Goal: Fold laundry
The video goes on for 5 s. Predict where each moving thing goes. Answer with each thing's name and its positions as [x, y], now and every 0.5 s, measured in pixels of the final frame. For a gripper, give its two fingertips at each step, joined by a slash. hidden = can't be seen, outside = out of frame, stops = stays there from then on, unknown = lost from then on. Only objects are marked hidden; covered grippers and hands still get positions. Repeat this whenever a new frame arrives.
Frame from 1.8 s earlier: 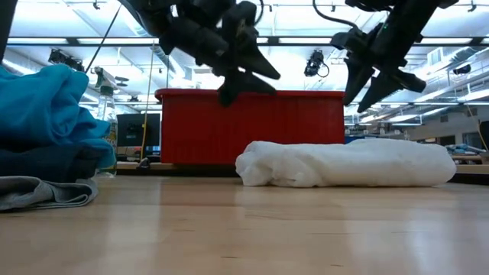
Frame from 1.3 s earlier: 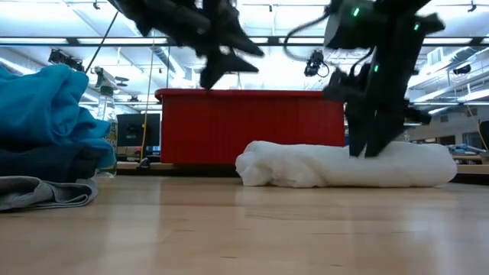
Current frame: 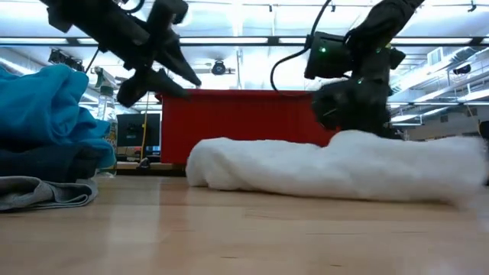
white towel: [340, 168] [339, 169] [337, 169] [336, 170] [336, 170] [336, 170] [336, 170] [336, 170] [336, 170] [349, 169] [371, 168]
robot's left gripper: [192, 95]/[199, 83] [212, 87]/[220, 73] [217, 50]/[224, 43] [203, 74]/[209, 68] [203, 106]/[209, 100] [196, 90]/[202, 84] [200, 56]/[206, 47] [198, 21]/[205, 6] [181, 97]/[193, 88] [181, 166]/[196, 161] [196, 177]/[231, 161]
robot's right gripper: [354, 171]/[362, 177] [305, 77]/[308, 91] [287, 58]/[288, 66] [288, 67]/[292, 71] [300, 109]/[306, 111] [299, 88]/[305, 92] [312, 101]/[317, 104] [311, 101]/[315, 104] [303, 35]/[309, 44] [343, 35]/[355, 60] [348, 108]/[364, 134]

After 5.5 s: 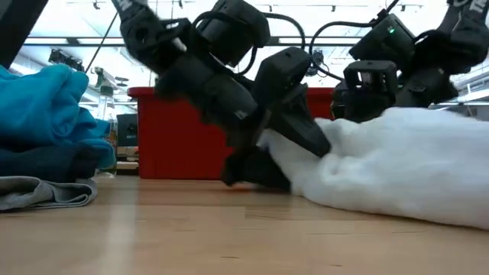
white towel: [393, 167] [389, 112] [378, 53] [311, 66] [257, 76] hidden hidden hidden hidden hidden hidden
robot's left gripper: [299, 192]/[331, 160] [321, 156]/[325, 150] [304, 34]/[305, 28] [264, 38]/[266, 35] [242, 86]/[244, 84] [219, 139]/[225, 134] [206, 118]/[215, 108] [205, 63]/[214, 50] [188, 43]/[203, 23] [91, 51]/[108, 32] outside
robot's right gripper: [337, 163]/[351, 195] [331, 144]/[333, 151] [303, 22]/[303, 30] [267, 20]/[268, 24] [243, 77]/[244, 79] [246, 136]/[249, 139] [250, 119]/[261, 125] [246, 48]/[251, 61] outside/[232, 11] outside/[212, 12] [198, 40]/[211, 68]

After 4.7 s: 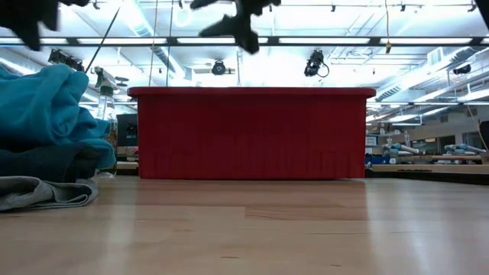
folded turquoise garment: [47, 112] [49, 109] [90, 104] [149, 100] [146, 99] [161, 101] [242, 103] [266, 94] [272, 82] [277, 71] [270, 22]
folded navy garment: [46, 163] [49, 162] [83, 156] [126, 149] [126, 149] [141, 154] [234, 153] [262, 147] [271, 140] [279, 132] [262, 50]
folded gray garment: [44, 193] [47, 194] [77, 192] [115, 188] [115, 188] [124, 189] [226, 193] [255, 188] [260, 182] [266, 176] [264, 79]
robot's left gripper: [42, 50]/[57, 32] outside outside/[6, 143] [68, 107]/[78, 81] [39, 131]/[53, 101] [60, 170]/[77, 143] [148, 203]/[177, 164] [208, 199]/[232, 162] [226, 197]/[239, 179] [233, 144]/[239, 133] [228, 41]/[231, 31]
robot's right gripper: [193, 3]/[201, 31] [195, 38]/[210, 67] [199, 34]/[217, 65] [255, 41]/[271, 73] [220, 69]/[248, 117] [225, 106]/[257, 155] [248, 145]/[285, 186] [262, 147]/[291, 187] [286, 172]/[298, 186] [265, 134]/[273, 148] [243, 27]/[245, 39]

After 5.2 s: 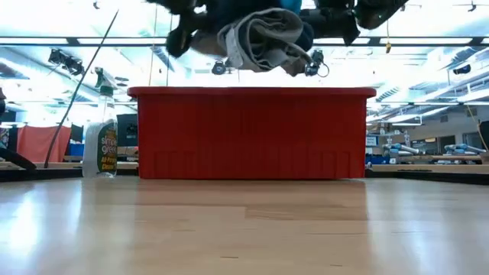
folded turquoise garment: [267, 2] [246, 48] hidden hidden hidden hidden hidden hidden hidden hidden hidden
folded navy garment: [256, 17] [249, 71] hidden hidden hidden hidden hidden hidden hidden hidden hidden
folded gray garment: [264, 40] [244, 82] hidden hidden hidden hidden hidden hidden hidden hidden hidden
robot's left gripper: [238, 35]/[241, 27] [231, 71]/[233, 67] [212, 134]/[219, 129] [211, 67]/[217, 59] [221, 28]/[219, 14] [220, 92]/[222, 83] [221, 102]/[225, 100] [223, 110]/[229, 109] [220, 64]/[225, 59] [250, 21]/[254, 9] [278, 18]/[285, 3]
robot's right gripper: [247, 17]/[247, 28] [244, 58]/[245, 64] [253, 126]/[264, 140] [265, 72]/[275, 85] [289, 31]/[286, 42] [307, 88]/[307, 88] [298, 97]/[298, 98] [300, 120]/[300, 120] [301, 77]/[301, 78] [318, 16]/[318, 16] outside

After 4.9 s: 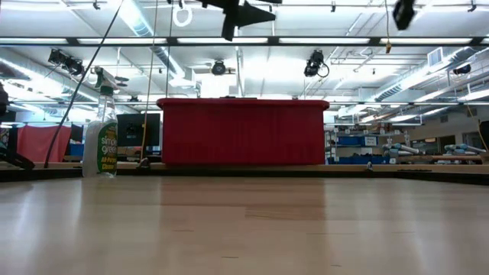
robot's left gripper: [274, 15]/outside [296, 24]/[304, 6] [300, 36]/[309, 19] [299, 44]/[309, 27] [268, 50]/[275, 37] [197, 61]/[198, 45] [151, 83]/[149, 67] [124, 92]/[121, 79] [135, 87]/[131, 76] [131, 74]/[131, 74] [130, 63]/[130, 63]
robot's right gripper: outside outside [392, 27]/[392, 27] [390, 36]/[390, 36] [382, 52]/[382, 53] [384, 65]/[383, 66] [385, 63]/[385, 64] [383, 70]/[382, 71] [381, 76]/[381, 77] [381, 75]/[381, 76] [379, 62]/[379, 62]

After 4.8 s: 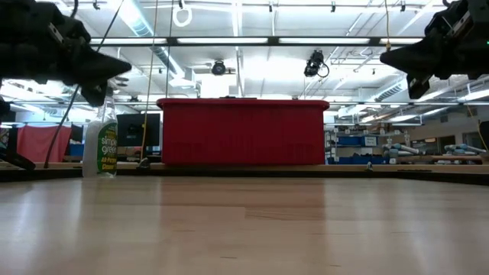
robot's left gripper: [130, 68]/[130, 68] [132, 56]/[132, 55] [124, 34]/[124, 34] [132, 46]/[132, 46] [121, 22]/[121, 22] [129, 45]/[129, 45] [128, 48]/[128, 48] [132, 64]/[132, 64] [128, 72]/[128, 72] [128, 78]/[128, 78] [128, 78]/[128, 78]
robot's right gripper: [380, 60]/[380, 61] [380, 54]/[380, 54] [385, 44]/[385, 44] [395, 27]/[394, 28] [392, 31]/[392, 32] [392, 35]/[391, 36] [392, 40]/[392, 41] [404, 54]/[403, 54] [404, 57]/[403, 58] [393, 64]/[392, 65] [393, 64]/[392, 64]

